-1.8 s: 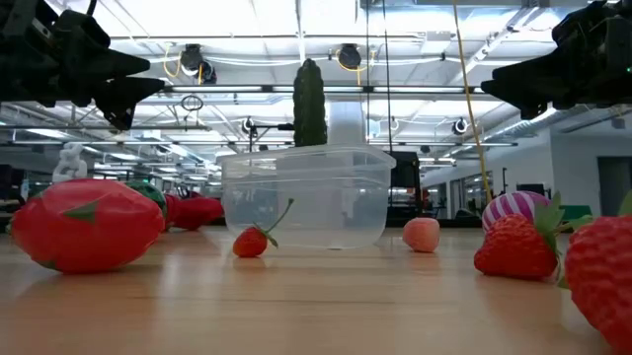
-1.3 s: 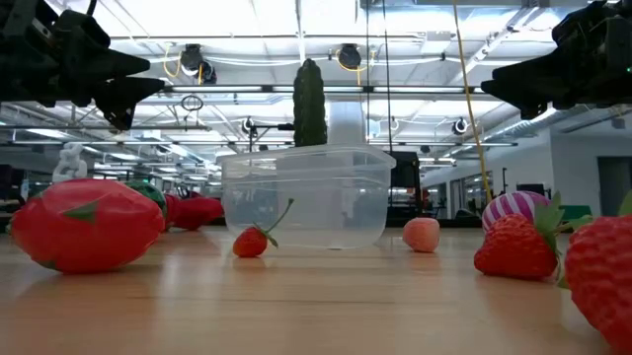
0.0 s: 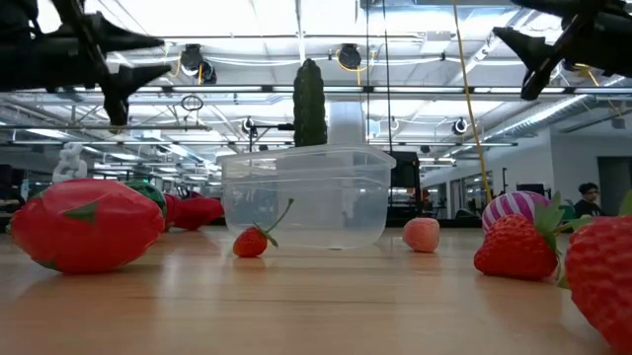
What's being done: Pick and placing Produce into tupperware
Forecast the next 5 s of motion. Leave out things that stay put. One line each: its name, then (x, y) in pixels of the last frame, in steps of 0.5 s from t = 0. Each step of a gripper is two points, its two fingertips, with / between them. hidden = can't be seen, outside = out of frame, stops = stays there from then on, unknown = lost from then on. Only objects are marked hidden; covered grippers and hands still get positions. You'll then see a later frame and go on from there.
robot's left gripper: (172, 64)/(165, 40) outside outside (141, 13)/outside (154, 31)/(168, 7) (141, 54)/(167, 14) (103, 121)/(135, 89) (109, 152)/(140, 126) (120, 176)/(148, 152) (131, 177)/(156, 159) (121, 199)/(146, 190)
robot's right gripper: (510, 15)/(495, 42) outside outside outside outside outside outside outside stops

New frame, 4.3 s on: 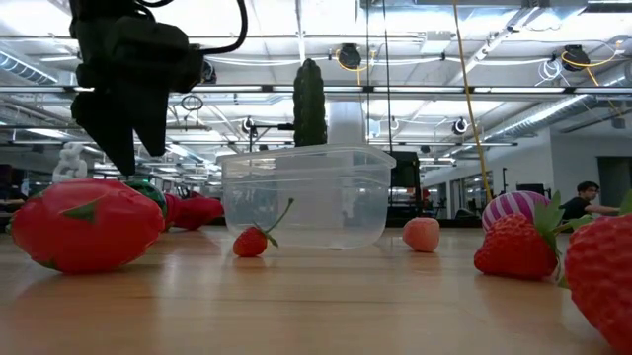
small green toy watermelon: (137, 211) (137, 211) (159, 211) (193, 212) (194, 213) (191, 213) (171, 213) (171, 213) (172, 213) (180, 213) (188, 213)
robot's left gripper: (131, 177)/(157, 157) (132, 180)/(157, 165) (122, 217)/(146, 211) (131, 218)/(158, 209) (165, 203)/(190, 192) (166, 203)/(187, 201) (175, 202)/(187, 200) (166, 205)/(176, 202) (156, 214)/(167, 214) (174, 211)/(186, 210) (185, 208)/(198, 207)

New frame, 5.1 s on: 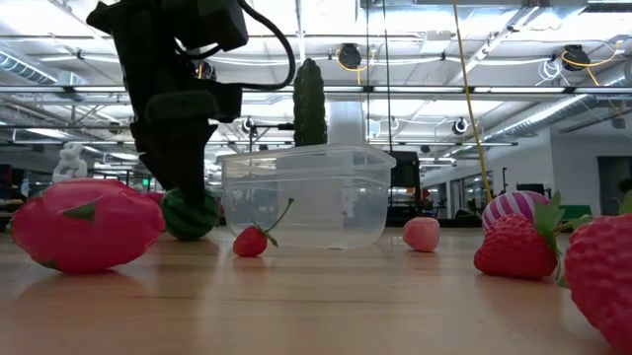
small green toy watermelon: (190, 213) (168, 213) (175, 213) (183, 213) (190, 213) (199, 171) (208, 130) (217, 88) (266, 65) (275, 70) (286, 90)
robot's left gripper: (186, 208)/(199, 207) (164, 224)/(173, 228) (163, 227)/(173, 231) (170, 227)/(179, 229) (177, 227)/(189, 227) (164, 227)/(174, 227) (161, 181)/(174, 169) (217, 110)/(234, 75) (265, 81)/(280, 51) (264, 98)/(280, 64) (271, 116)/(295, 85)

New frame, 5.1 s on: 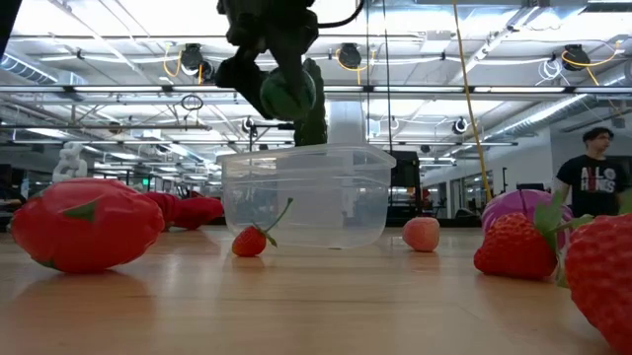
small green toy watermelon: (288, 94) (299, 106) (305, 111) (304, 124) (309, 133) (316, 154) (317, 160) (315, 163) (312, 172) (311, 183) (312, 186)
robot's left gripper: (274, 117)/(298, 86) (281, 129)/(307, 109) (287, 130)/(315, 111) (283, 140)/(319, 121) (284, 152)/(328, 137) (285, 174)/(330, 166) (293, 177)/(338, 169) (288, 179)/(334, 172) (288, 180)/(334, 173) (285, 194)/(333, 189) (286, 193)/(332, 189)

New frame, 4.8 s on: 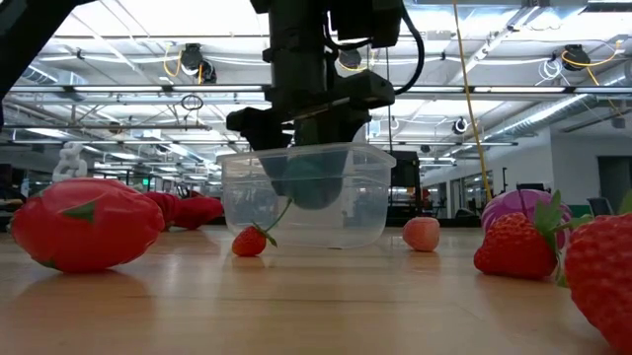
small green toy watermelon: (313, 180) (310, 195) (307, 209) stops
robot's left gripper: (285, 193)/(332, 189) (282, 194)/(340, 187) (287, 169)/(344, 157) (272, 9)/outside outside (115, 56)/outside (138, 68)/(51, 2) (129, 102)/(13, 28) (118, 105)/outside (145, 106)/(50, 37) (133, 154)/(43, 116)

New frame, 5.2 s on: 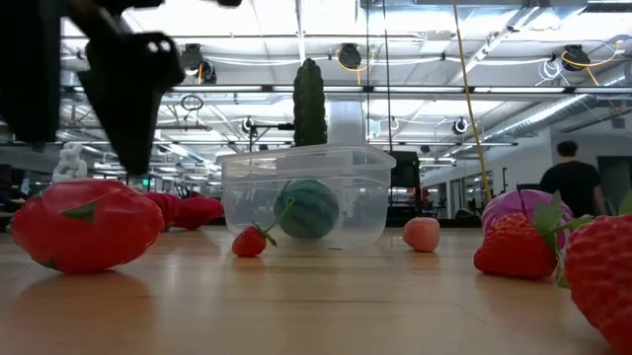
red toy dragon fruit: (87, 226) (80, 226) (78, 226) (65, 227) (10, 227) hidden hidden hidden hidden hidden hidden
robot's left gripper: (137, 175)/(36, 140) (122, 208)/(10, 200) (127, 213)/(46, 212) (125, 212)/(77, 208) (76, 244)/(12, 250) (85, 250)/(1, 261) (105, 98)/(132, 35) outside outside outside outside

